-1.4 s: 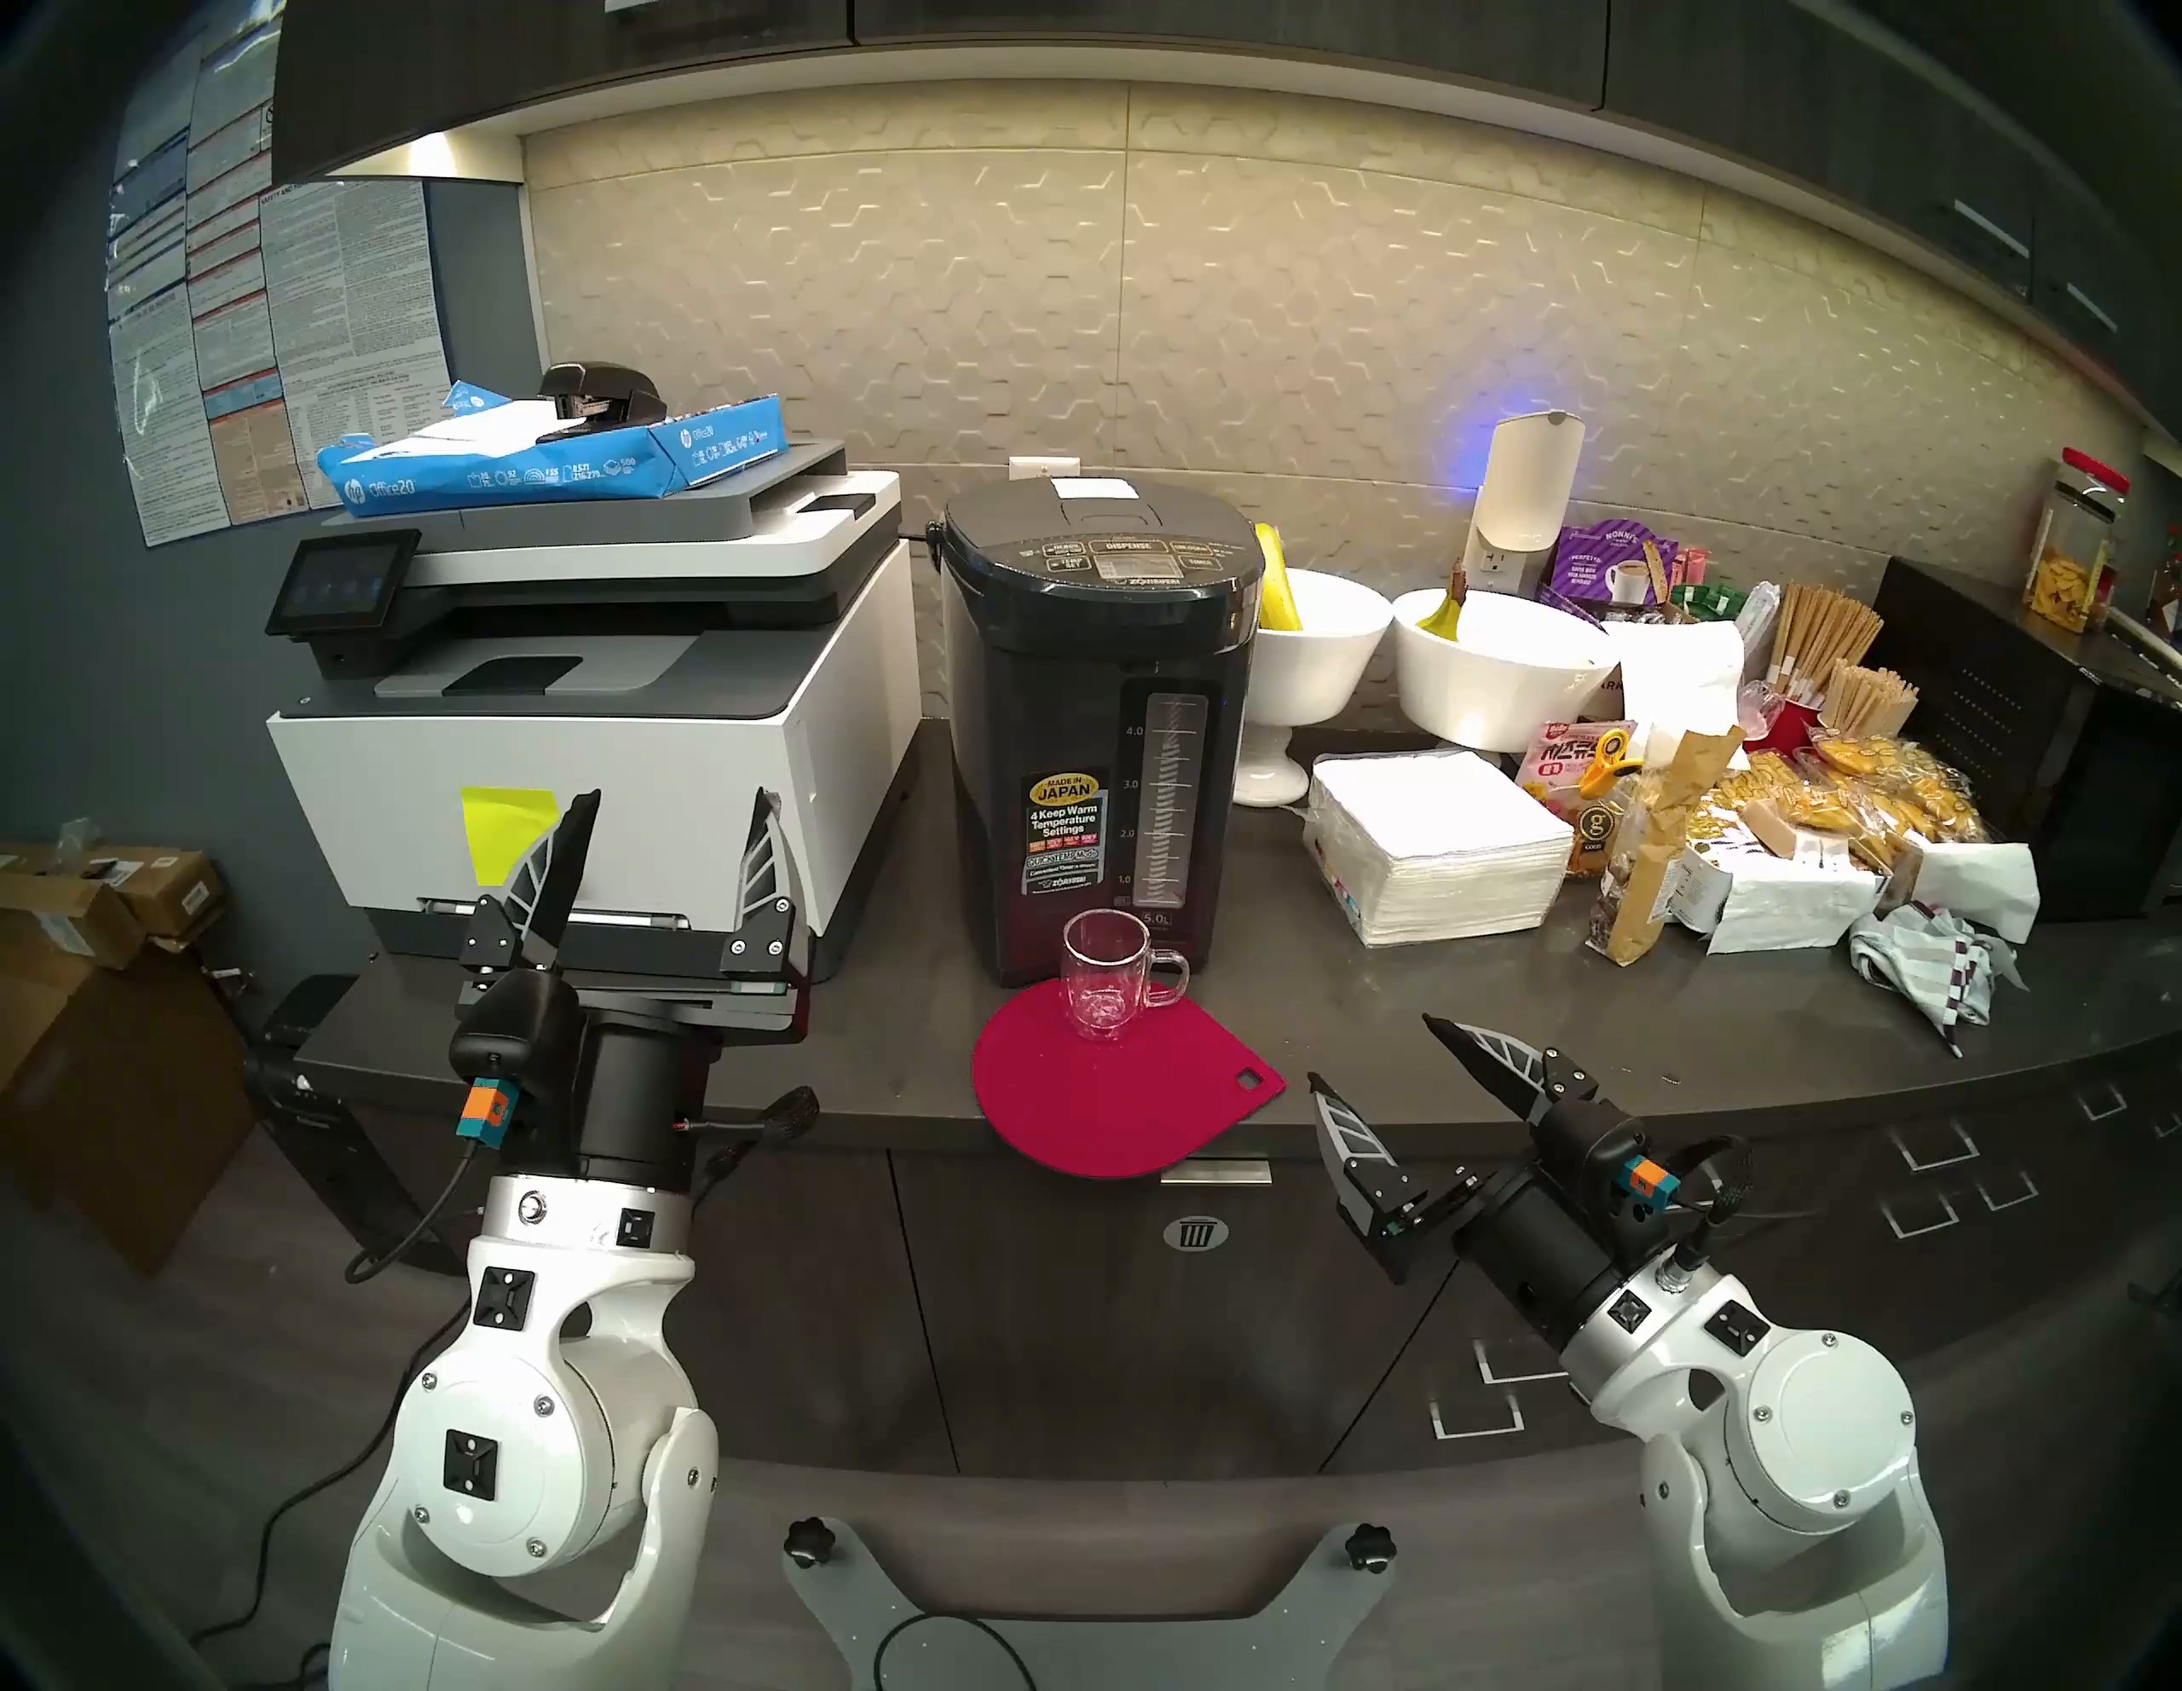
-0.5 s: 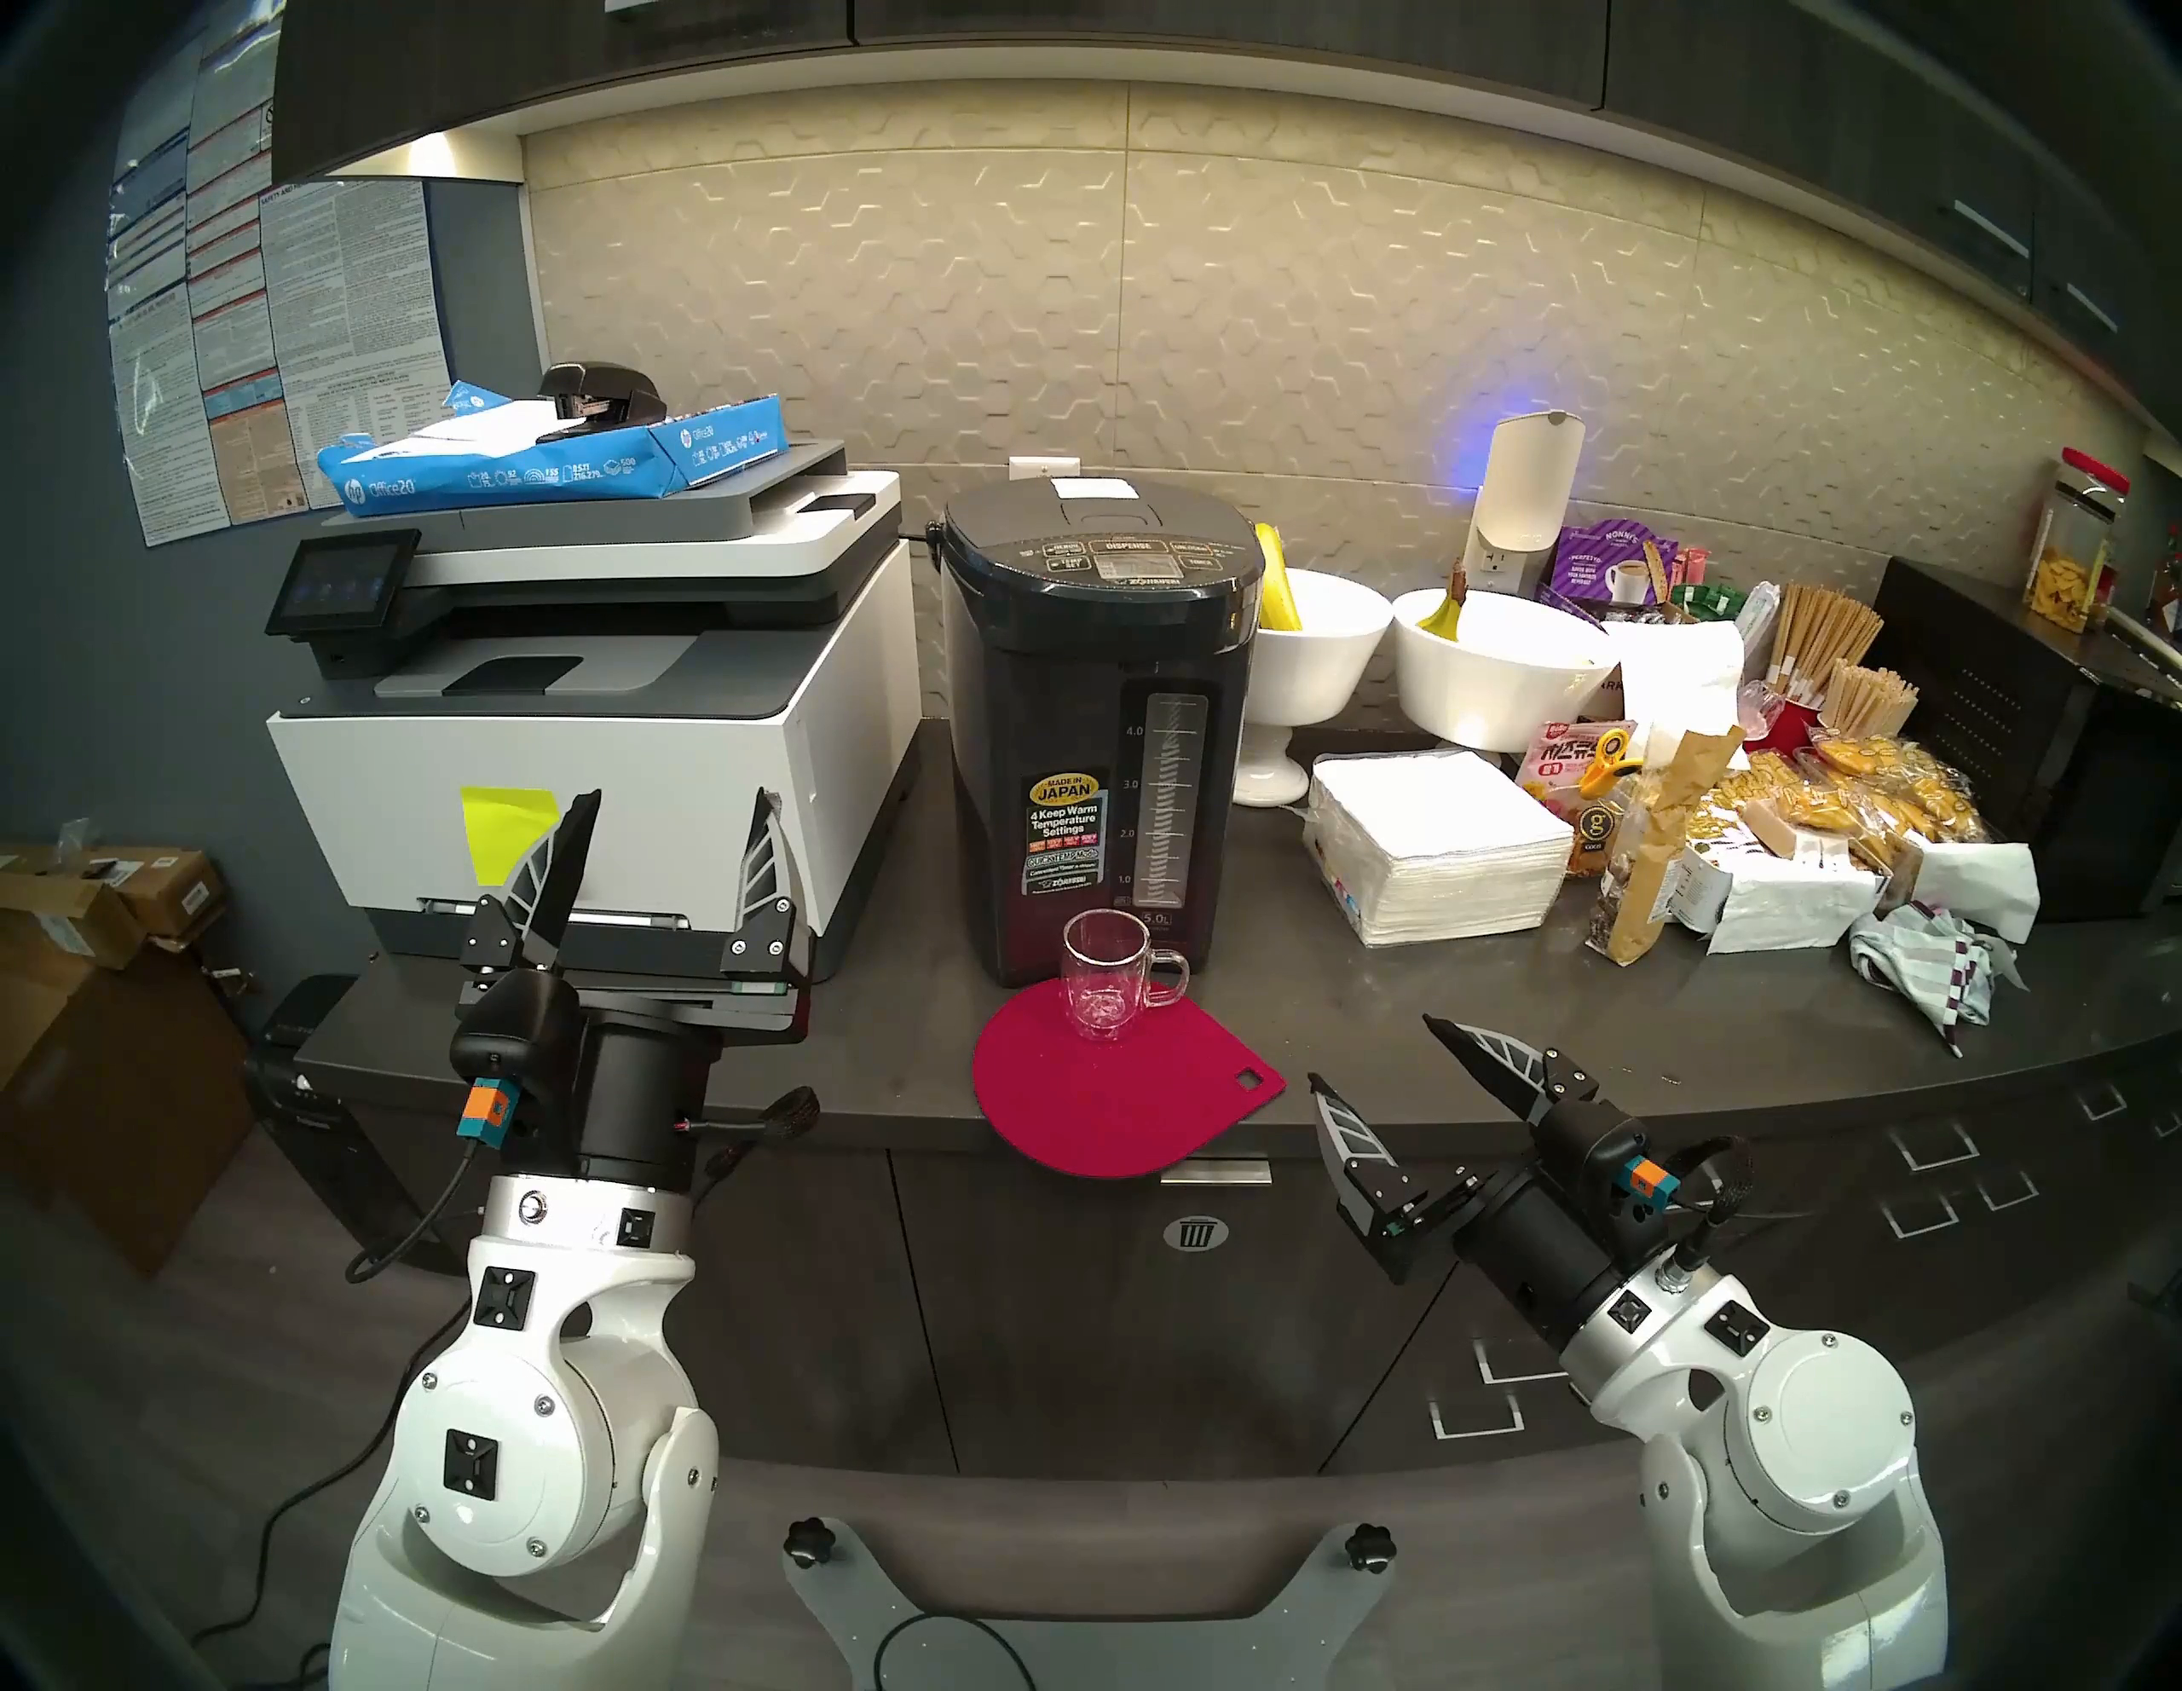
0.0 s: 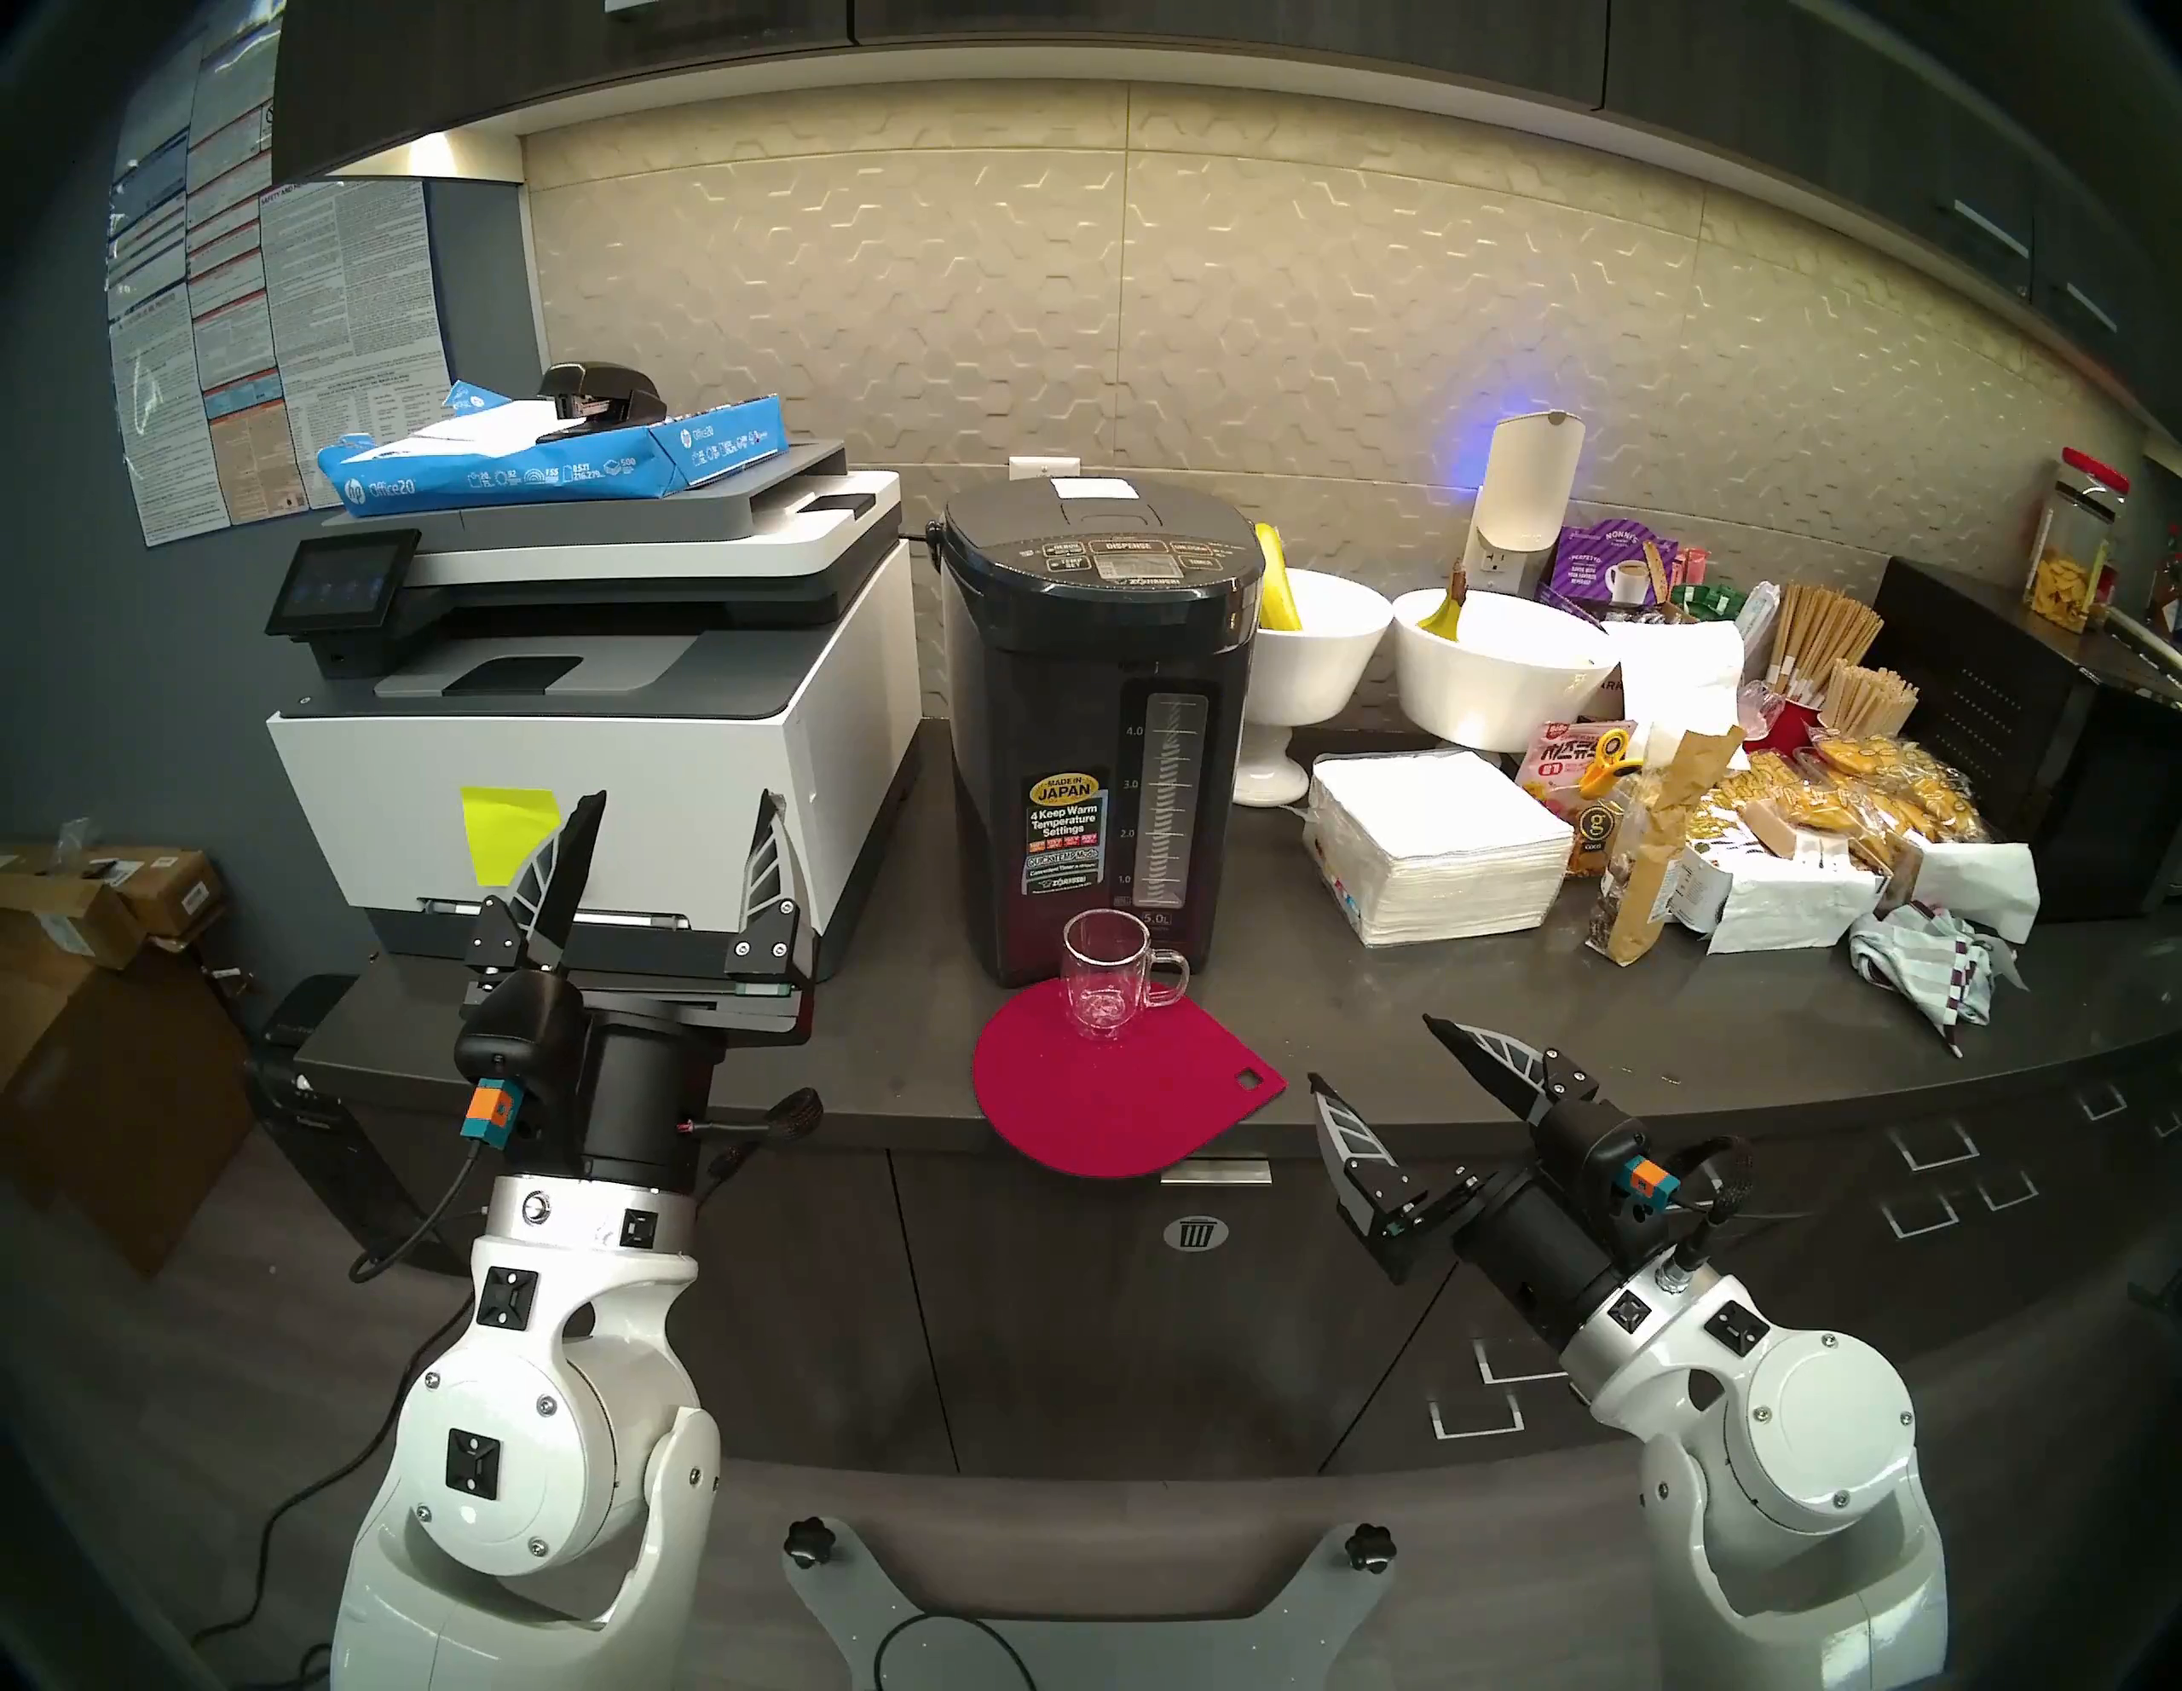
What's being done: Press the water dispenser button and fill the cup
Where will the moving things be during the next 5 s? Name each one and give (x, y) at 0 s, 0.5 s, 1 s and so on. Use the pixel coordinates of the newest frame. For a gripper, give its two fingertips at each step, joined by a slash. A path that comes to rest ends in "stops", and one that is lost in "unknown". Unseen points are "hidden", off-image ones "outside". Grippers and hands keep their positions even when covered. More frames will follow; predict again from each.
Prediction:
robot's left gripper: (604, 798)/(763, 796) (603, 716)/(780, 725) (566, 645)/(757, 657) (570, 570)/(777, 591) (542, 526)/(753, 537) (540, 469)/(765, 487) (473, 350)/(731, 376) (396, 327)/(640, 320) (257, 649)/(425, 629) outside/(220, 700) (153, 745)/(245, 764)

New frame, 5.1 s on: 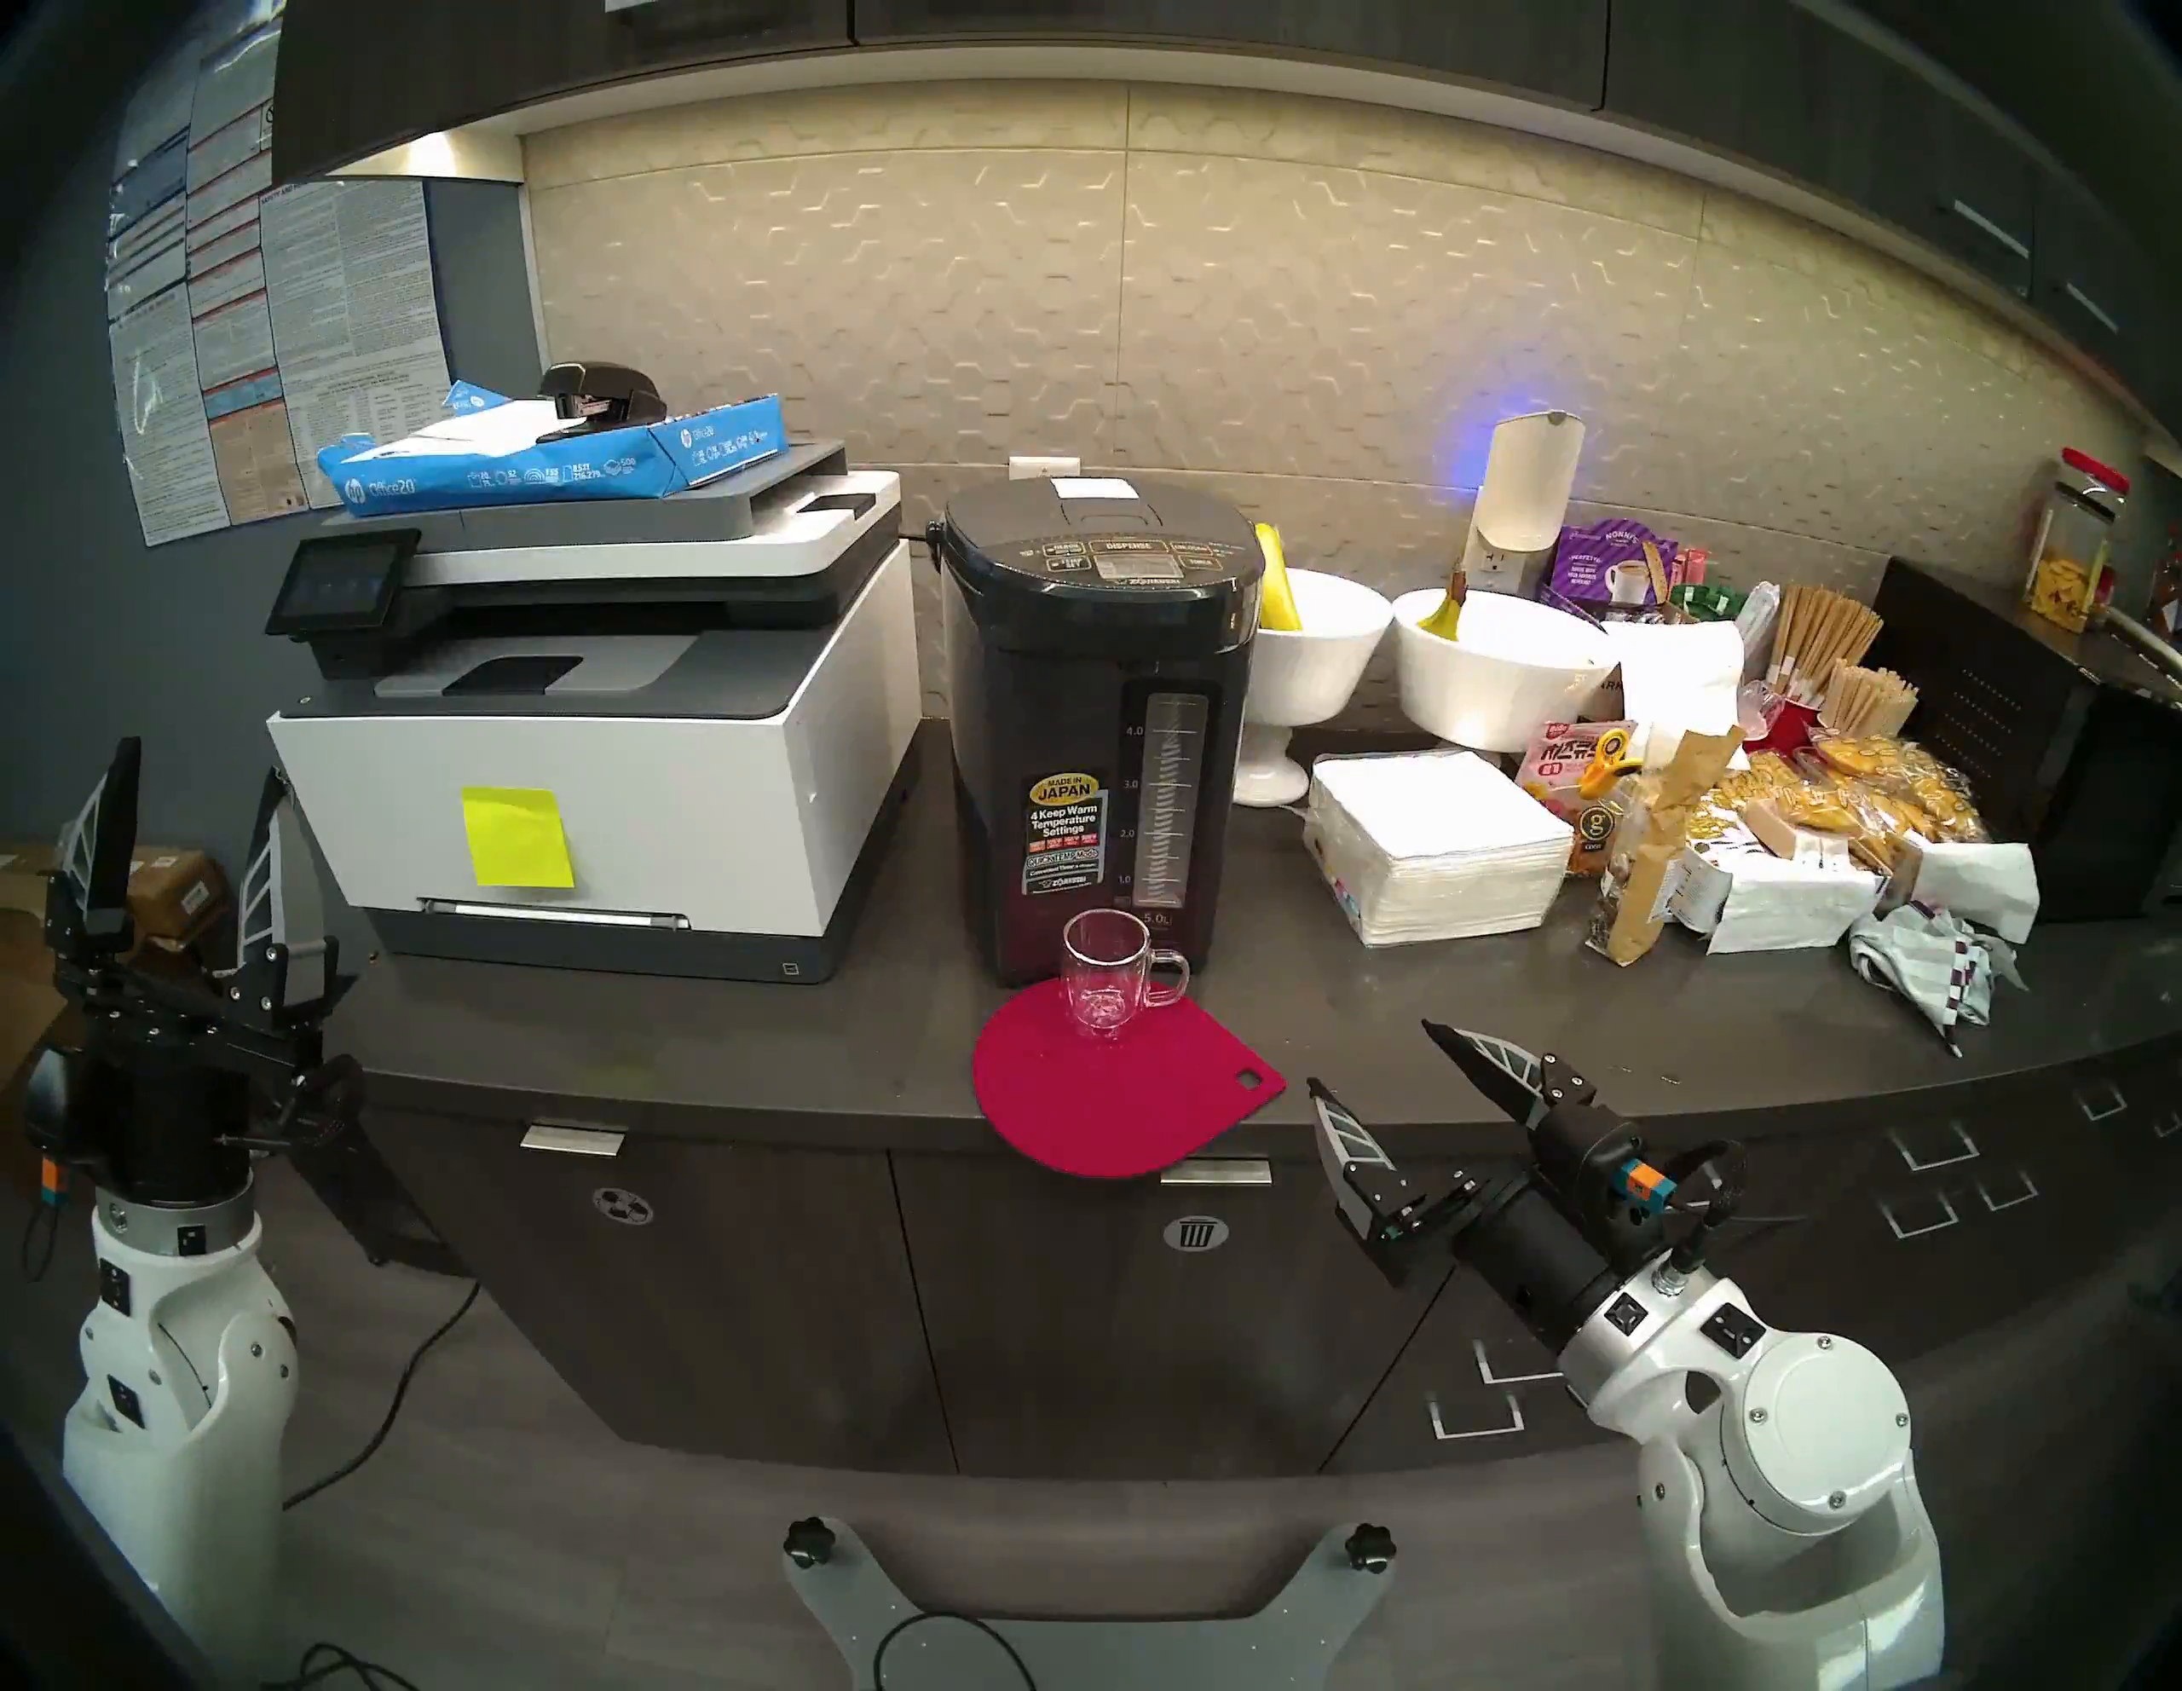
robot's left gripper: (160, 755)/(263, 782) outside/(227, 720) outside/(203, 637) (232, 588)/(340, 656) (307, 493)/(431, 578) (348, 432)/(480, 524) (461, 386)/(596, 485) (526, 335)/(666, 448) (510, 262)/(654, 375) (507, 172)/(643, 269) outside/(575, 102)

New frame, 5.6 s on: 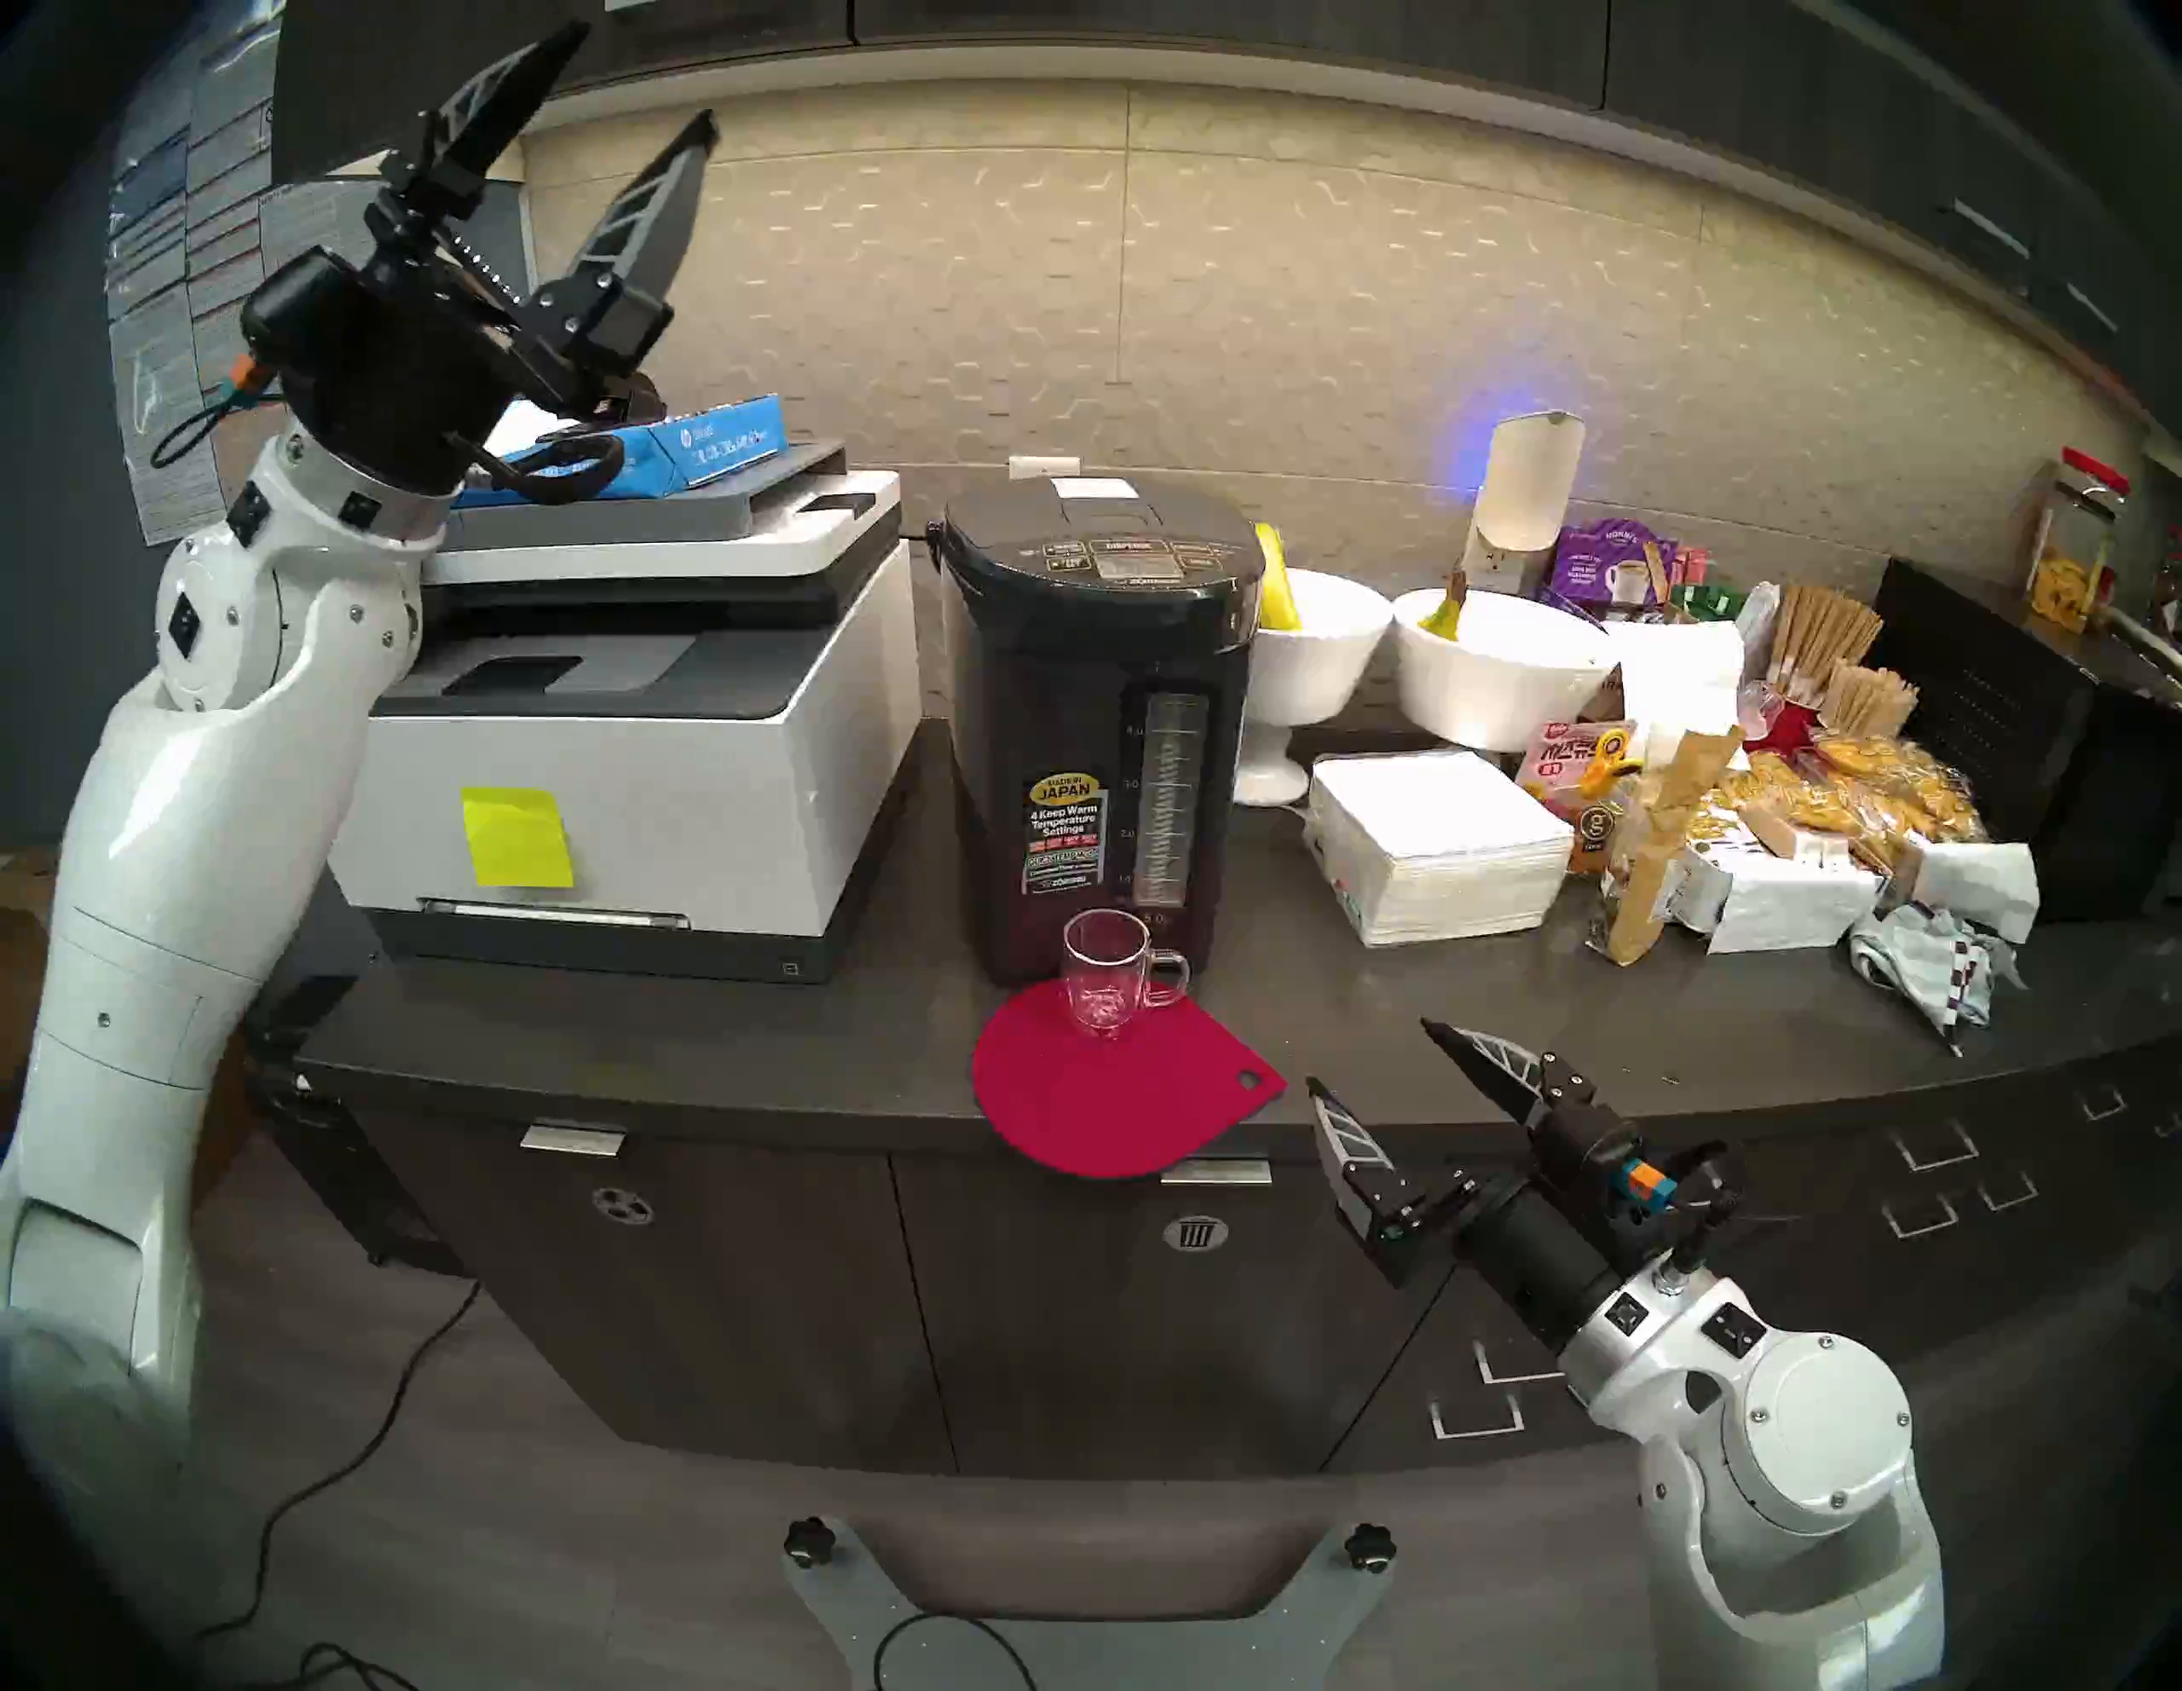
robot's left gripper: outside/(686, 104) outside/(734, 37) outside outside outside outside/(714, 4) (674, 23)/(725, 38) (667, 26)/(710, 42) (680, 82)/(734, 129) (772, 181)/(826, 253) (775, 111)/(829, 161)

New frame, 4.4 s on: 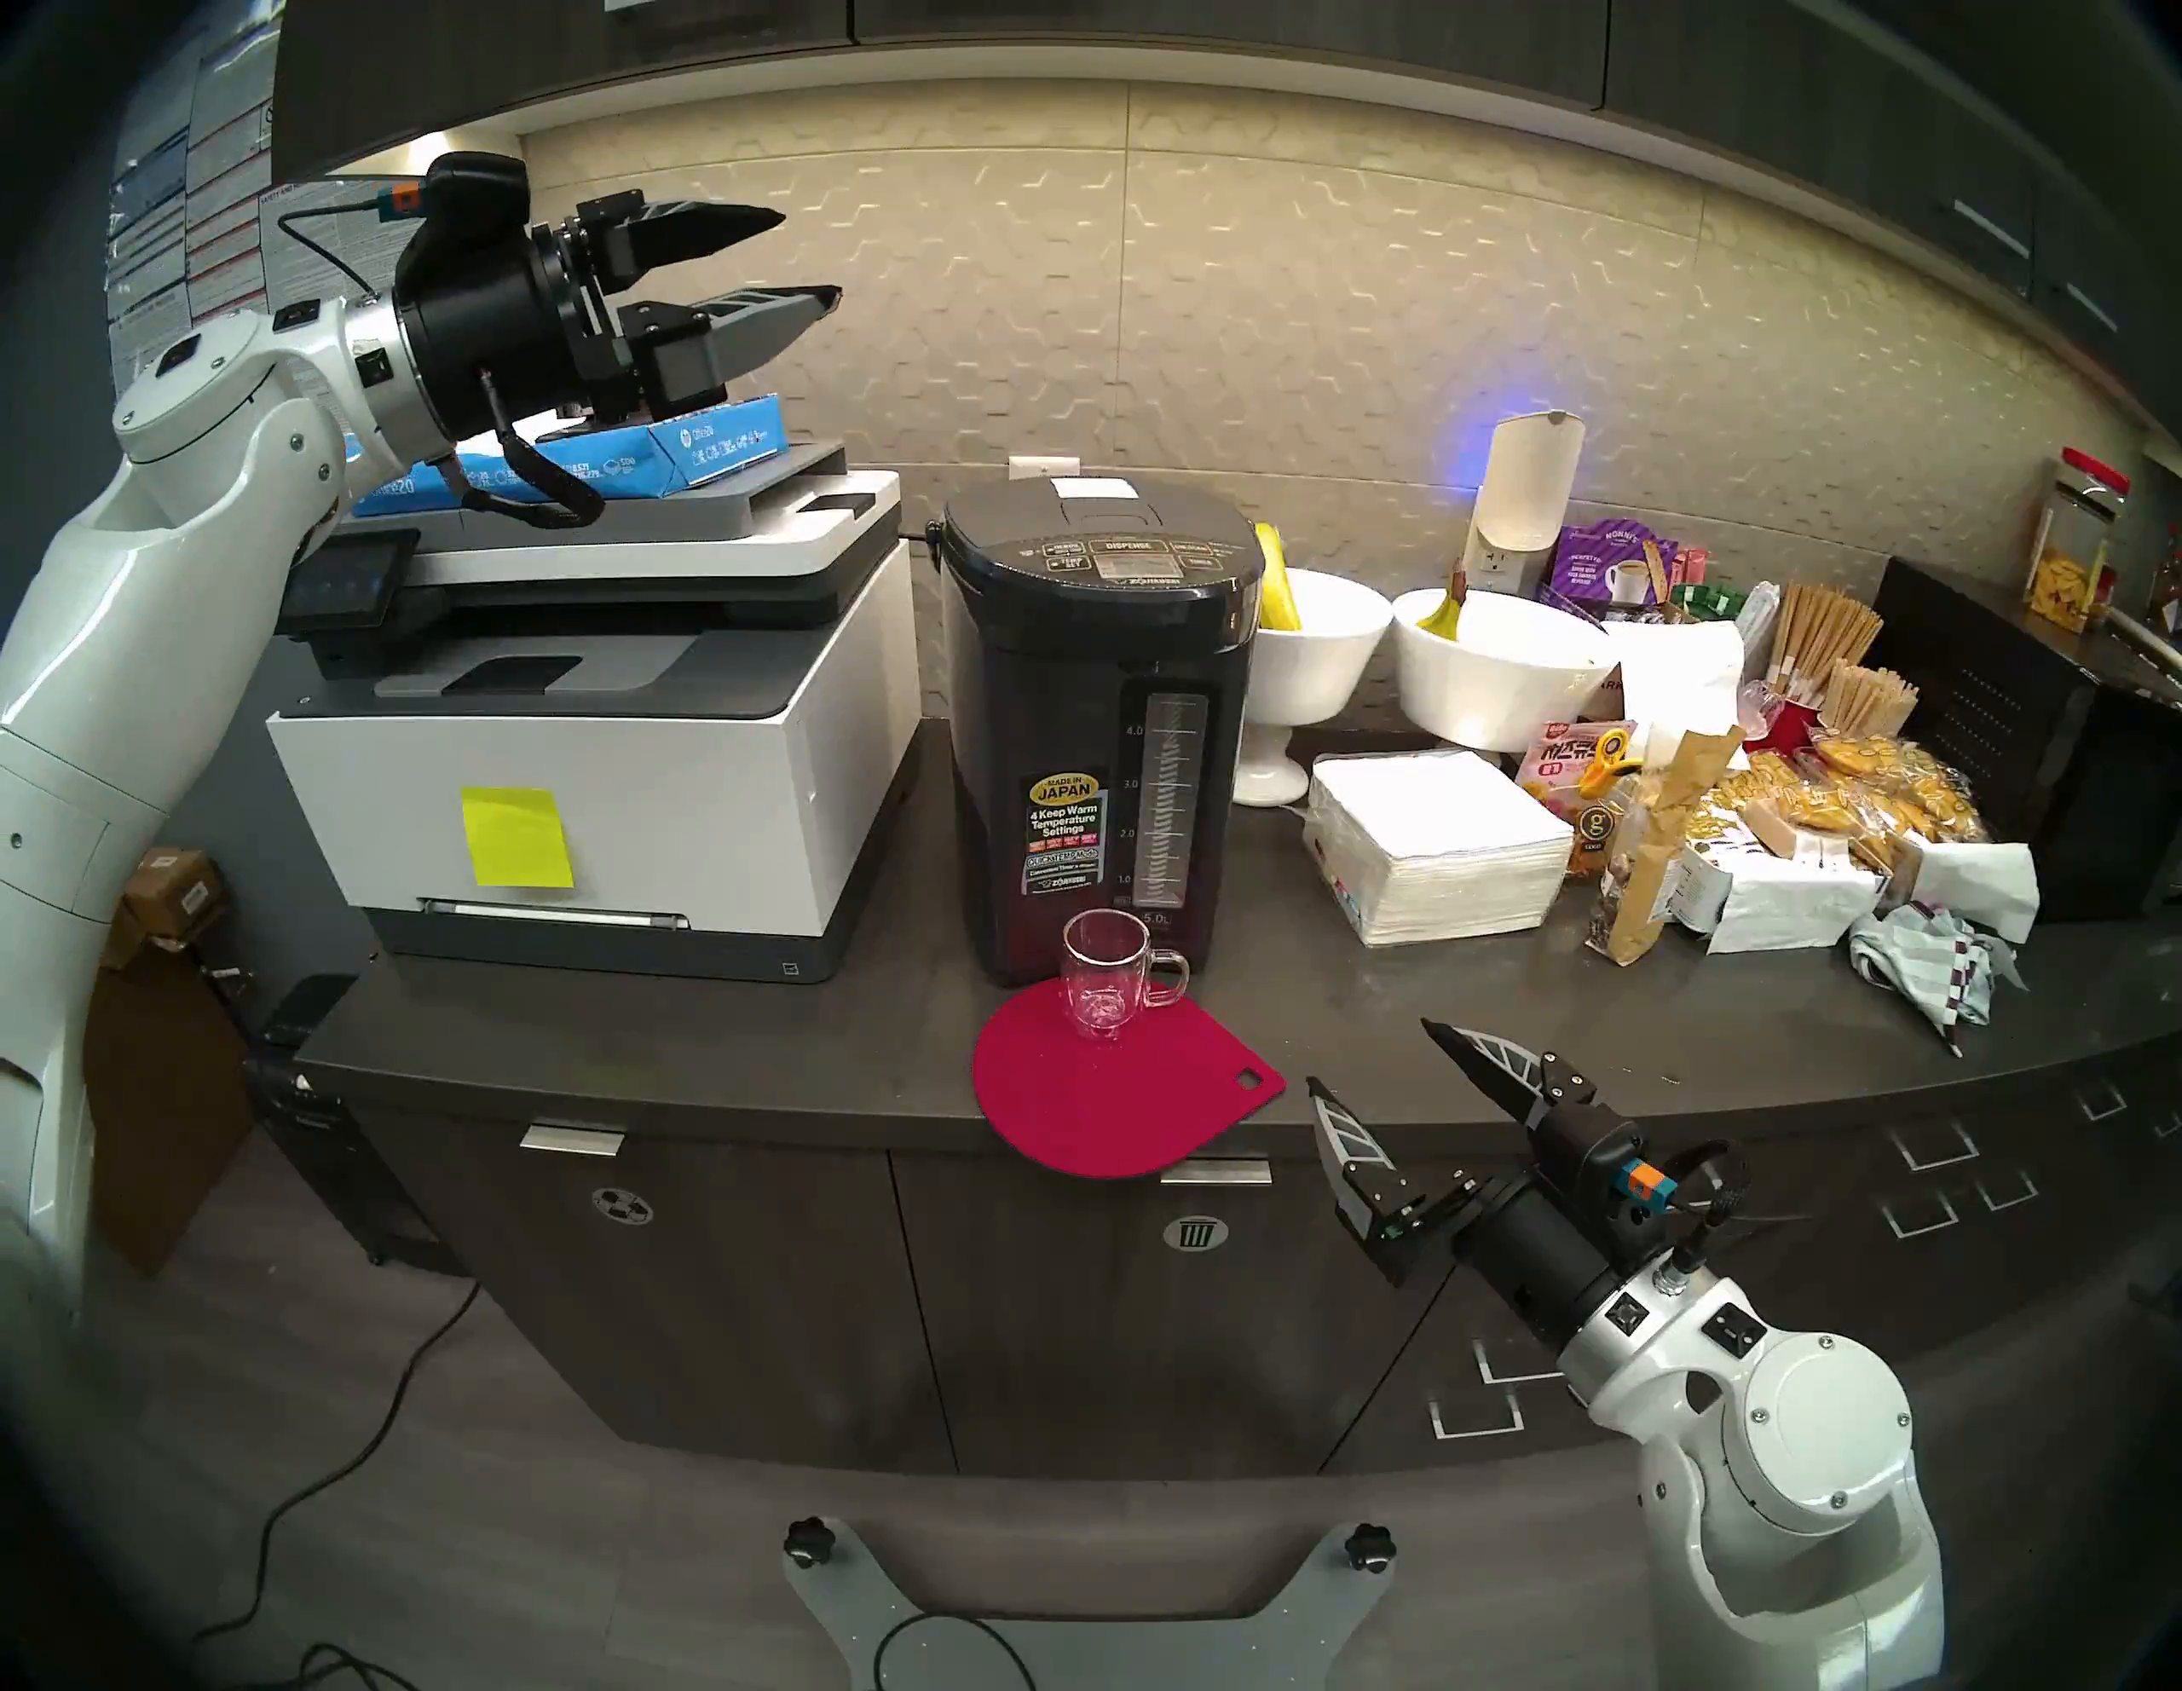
robot's left gripper: (770, 201)/(825, 274) (773, 121)/(828, 176) (835, 106)/(888, 153) (870, 97)/(910, 141) (907, 108)/(946, 163) (912, 102)/(958, 165) (930, 63)/(972, 119) (1033, 170)/(1035, 173) (1061, 269)/(1062, 272) (1043, 341)/(1044, 343) (1044, 350)/(1045, 352)

